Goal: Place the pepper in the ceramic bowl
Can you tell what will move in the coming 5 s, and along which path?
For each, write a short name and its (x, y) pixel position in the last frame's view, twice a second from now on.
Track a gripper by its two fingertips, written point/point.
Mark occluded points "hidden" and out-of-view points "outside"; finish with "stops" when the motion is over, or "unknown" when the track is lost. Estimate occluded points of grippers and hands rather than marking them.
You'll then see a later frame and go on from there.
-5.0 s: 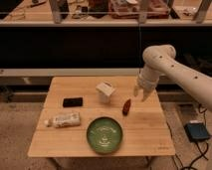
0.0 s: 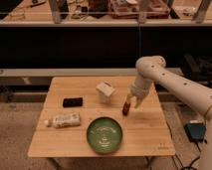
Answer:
robot's right gripper: (135, 109)/(124, 102) (131, 113)/(120, 107) (134, 111)/(121, 104) (138, 110)/(118, 101) (137, 109)/(118, 101) (135, 108)/(117, 99) (134, 107)/(115, 99) (133, 108)/(114, 102) (133, 109)/(114, 104) (127, 108)/(118, 105) (127, 106)/(120, 104)

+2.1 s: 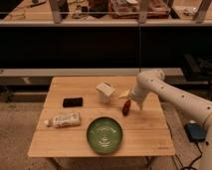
dark red pepper: (127, 107) (127, 107) (127, 107) (127, 107) (127, 107) (126, 107) (125, 105) (122, 104) (121, 104) (119, 106) (116, 107)
robot's right gripper: (136, 109)/(118, 100) (135, 107)/(116, 99) (133, 107)/(115, 100) (133, 108)/(114, 102) (132, 109)/(115, 104) (126, 108)/(119, 106) (127, 105)/(120, 103) (123, 104)/(115, 101) (121, 103)/(113, 102) (122, 105)/(114, 103) (119, 107)/(110, 105)

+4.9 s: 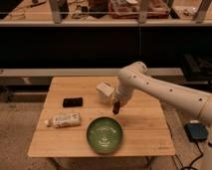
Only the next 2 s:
dark red pepper: (117, 107) (114, 110) (112, 119) (111, 128) (110, 137)
robot's right gripper: (119, 106)/(111, 104) (116, 109)/(107, 108) (114, 113)/(104, 112) (114, 120)/(101, 119) (113, 122)/(99, 121)

